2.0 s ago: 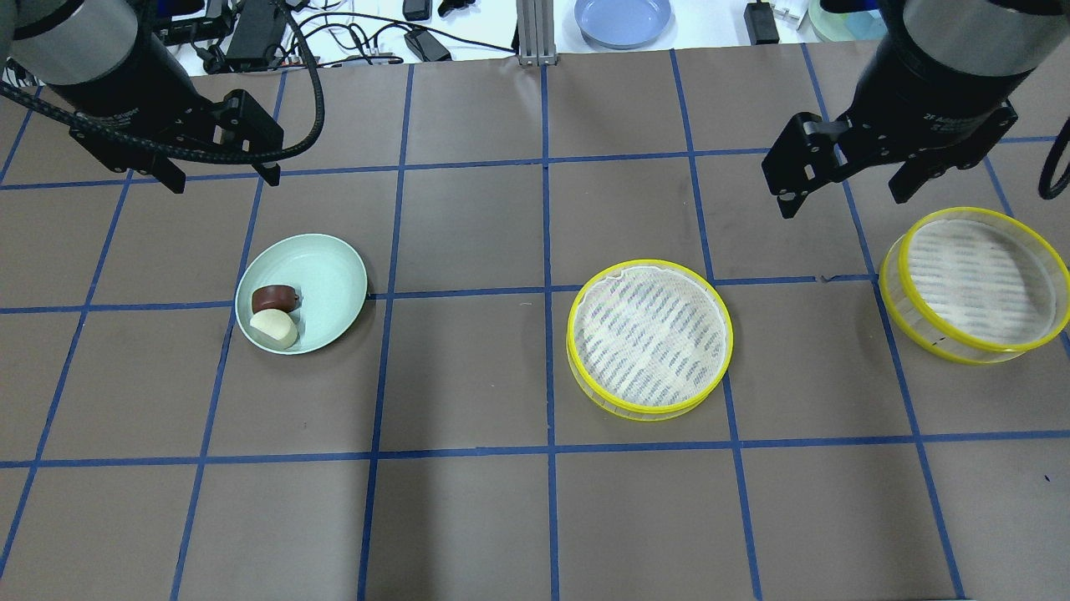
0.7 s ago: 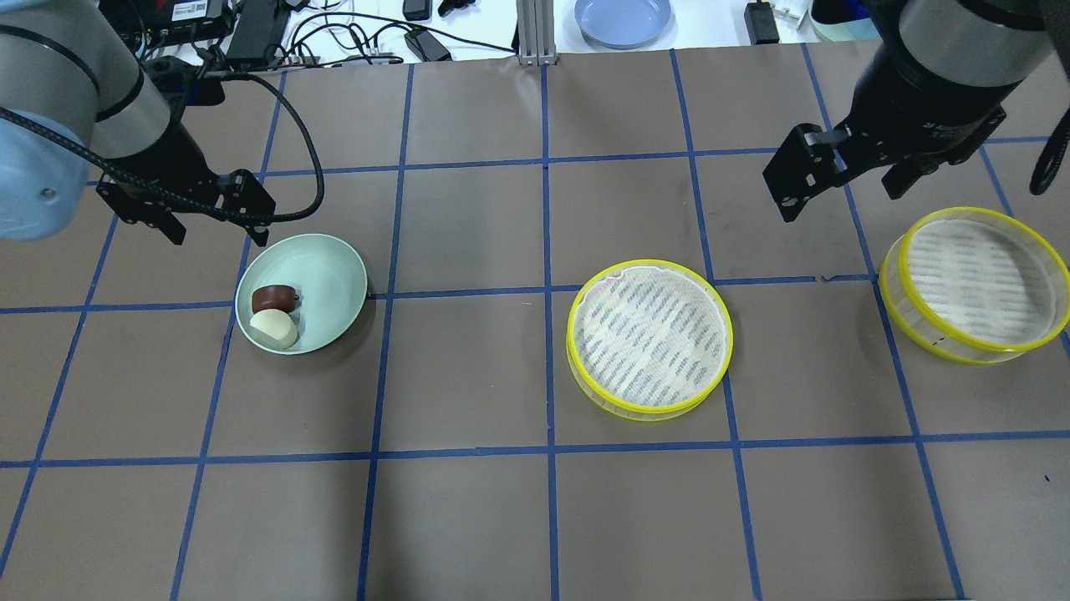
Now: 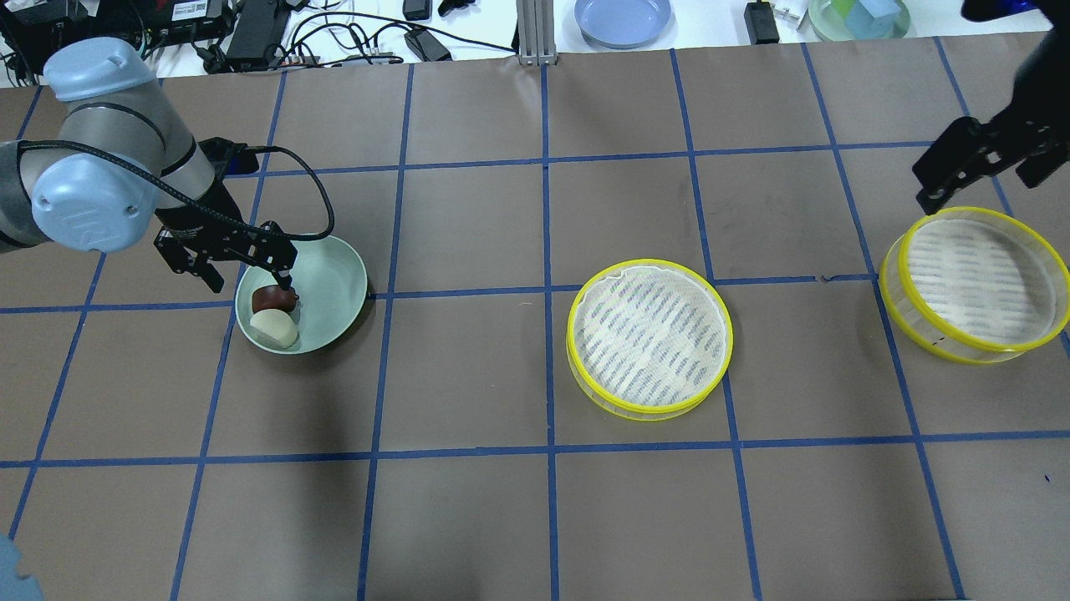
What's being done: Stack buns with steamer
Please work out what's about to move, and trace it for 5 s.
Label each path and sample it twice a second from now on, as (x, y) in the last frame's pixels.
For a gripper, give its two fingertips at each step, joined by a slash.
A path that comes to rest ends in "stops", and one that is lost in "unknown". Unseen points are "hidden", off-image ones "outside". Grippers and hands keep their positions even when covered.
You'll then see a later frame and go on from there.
white bun: (274, 329) (274, 329) (274, 329) (280, 329) (282, 321) (350, 295) (439, 263) (510, 264) (564, 297) (618, 331) hidden
yellow-rimmed steamer basket: (976, 285) (976, 285) (976, 285) (976, 285) (979, 291) (980, 295) (981, 299) (958, 303) (910, 307) (862, 311) (777, 319)
robot's left gripper: (223, 289)/(286, 287) (233, 302)/(289, 301) (247, 313)/(295, 312) (258, 327)/(298, 326) (273, 325)/(283, 324) (287, 286)/(295, 285) (397, 239)/(403, 237) (525, 264)/(531, 261) (588, 305)/(594, 303) (602, 333)/(625, 325) (548, 299)/(610, 277)
robot's right gripper: (927, 206)/(1019, 183) (1020, 242)/outside (1055, 269)/outside (1029, 270)/(1067, 242) (1025, 265)/(1039, 252) (1044, 255)/(1047, 251) (1042, 258)/(1046, 255) (1040, 263)/(1045, 260) (1018, 271)/(1023, 269) (946, 275)/(952, 274) (850, 291)/(856, 289)

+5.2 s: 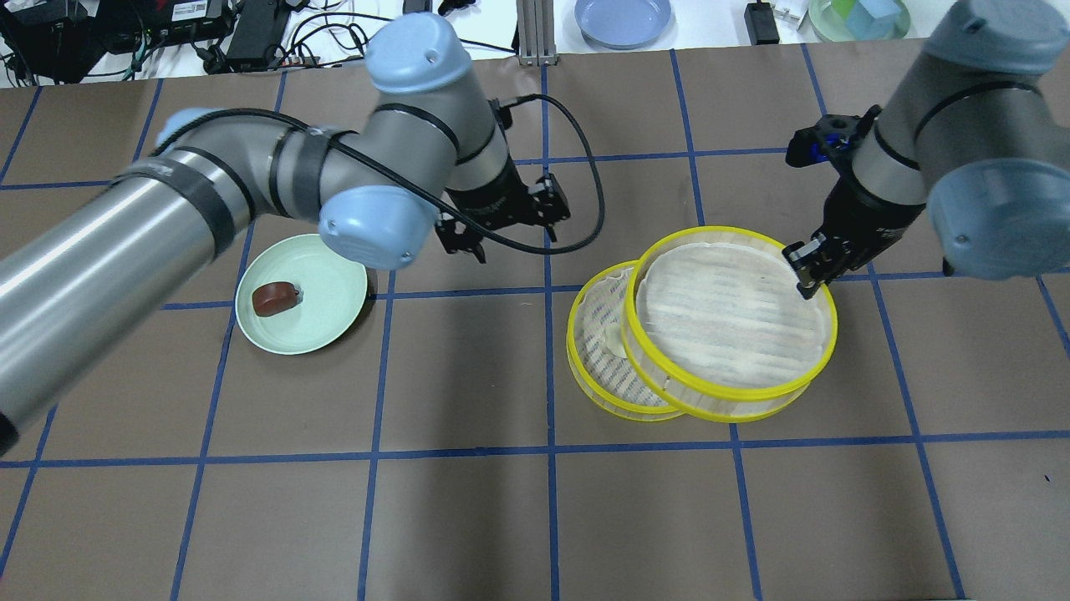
brown bun: (274, 299) (274, 299) (274, 299) (274, 299) (274, 299) (275, 300) (277, 300) (280, 298) (285, 280) (372, 240) (506, 242)
yellow-rimmed steamer basket: (729, 324) (663, 333) (646, 335) (656, 330) (657, 324) stops
robot's left gripper: (484, 257)/(548, 237) (338, 194)/(404, 182) (267, 206)/(330, 202) (265, 254)/(323, 248) (245, 278)/(302, 273) (252, 296)/(308, 289) (256, 307)/(311, 298) (274, 307)/(297, 304) (283, 287)/(294, 285) (361, 234)/(368, 232) (510, 233)/(517, 229)
robot's right gripper: (801, 293)/(807, 292) (726, 300)/(732, 298) (706, 294)/(711, 291) (716, 288)/(721, 285) (717, 282)/(722, 280) (718, 283)/(724, 280) (715, 253)/(761, 231) (793, 193)/(878, 164) (811, 174)/(917, 169) (791, 182)/(899, 184) (787, 186)/(895, 187)

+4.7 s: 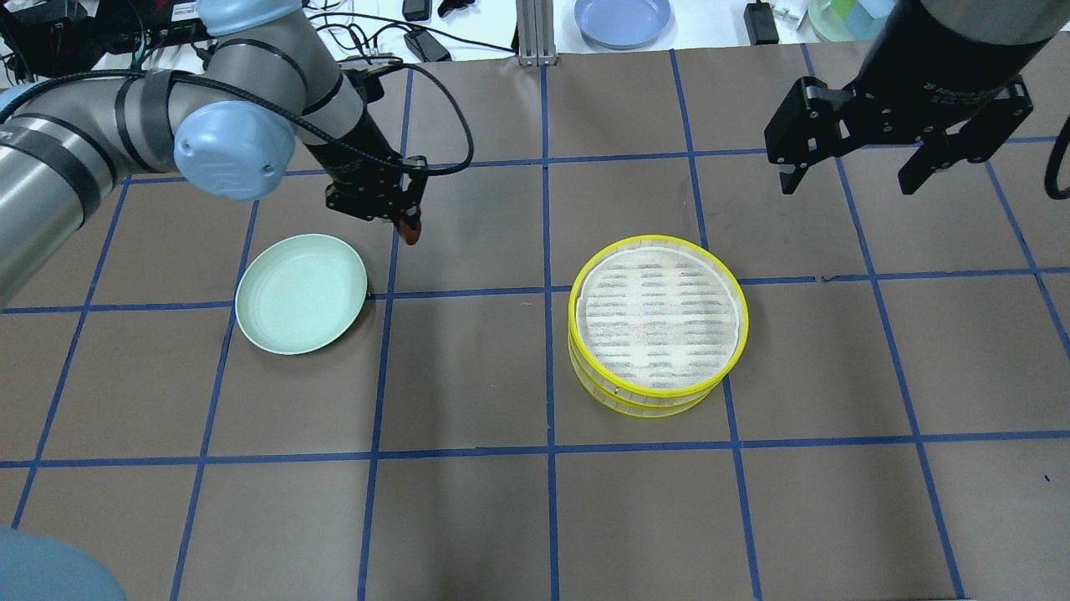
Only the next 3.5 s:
brown bun: (408, 227) (556, 249) (616, 300) (613, 331) (628, 335) (642, 339) stops
robot's left gripper: (410, 228)/(417, 226) (559, 248)/(566, 244) (620, 308)/(627, 304) (601, 326)/(624, 314) (531, 305)/(596, 277) (382, 217)/(454, 204) (251, 175)/(330, 162) (215, 167)/(301, 155)

